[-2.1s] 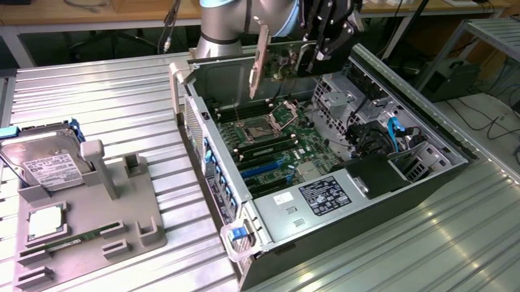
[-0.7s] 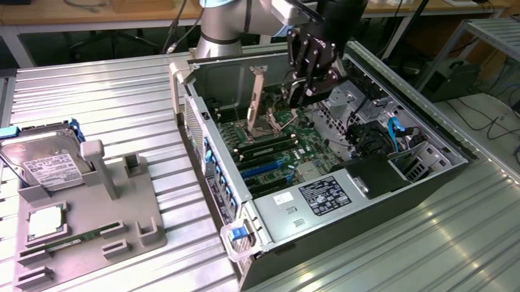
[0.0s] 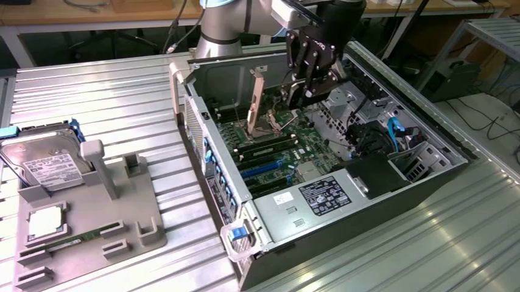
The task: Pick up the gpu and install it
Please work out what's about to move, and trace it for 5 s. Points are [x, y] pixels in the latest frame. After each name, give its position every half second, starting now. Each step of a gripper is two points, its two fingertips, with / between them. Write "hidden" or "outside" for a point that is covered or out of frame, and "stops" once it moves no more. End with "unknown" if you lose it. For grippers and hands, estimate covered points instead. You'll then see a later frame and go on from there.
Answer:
green graphics card with metal bracket: [276, 100] [275, 102] [275, 104] [274, 104] [274, 106] [274, 110] [274, 112] [274, 114] [271, 115] [267, 118] [263, 121]
gripper: [296, 95]/[302, 102] [296, 97]/[302, 104] [296, 98]/[301, 105] [295, 99]/[301, 106] [295, 101]/[300, 108] [295, 106]/[300, 113] [295, 107]/[300, 114] [294, 109]/[299, 116] [293, 111]/[298, 118] [289, 114]/[294, 121] [285, 118]/[289, 125]

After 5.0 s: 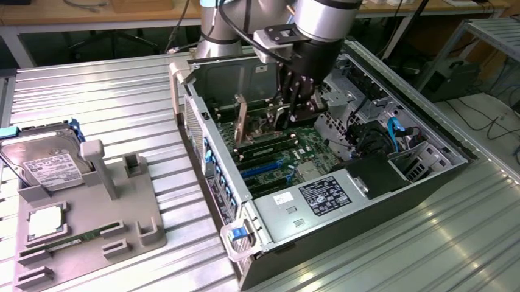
green graphics card with metal bracket: [263, 121] [261, 126] [260, 130] [258, 134] [257, 137] [256, 140] [255, 143] [255, 146] [254, 148] stops
gripper: [285, 118]/[289, 125] [283, 123]/[287, 130] [281, 128]/[285, 135] [278, 131]/[282, 139] [277, 135]/[281, 142] [274, 138]/[279, 146] [274, 142]/[278, 149] [273, 144]/[277, 151] [273, 146]/[277, 153] [271, 148]/[275, 155] [269, 149]/[273, 157]

